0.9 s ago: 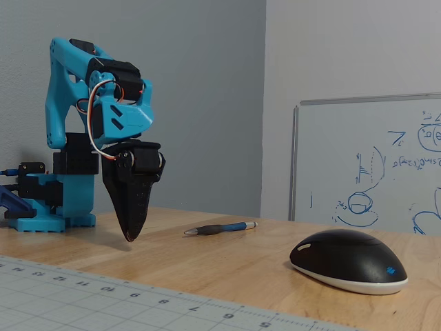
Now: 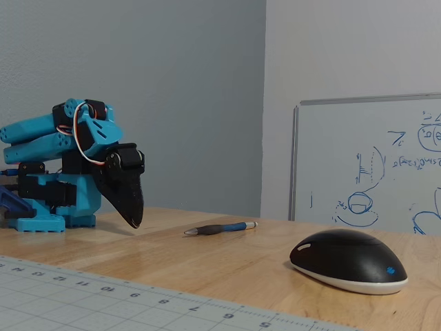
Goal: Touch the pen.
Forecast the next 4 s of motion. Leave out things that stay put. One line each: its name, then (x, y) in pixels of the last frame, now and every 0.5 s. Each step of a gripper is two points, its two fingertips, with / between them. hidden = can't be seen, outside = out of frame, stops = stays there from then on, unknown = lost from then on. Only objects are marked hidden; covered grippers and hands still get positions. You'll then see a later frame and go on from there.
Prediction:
gripper: (138, 228)/(138, 227) (167, 203)/(167, 203) (214, 192)/(214, 192) (224, 213)/(224, 213) (218, 225)/(219, 225) (219, 224)/(219, 224) (228, 224)/(229, 224) stops

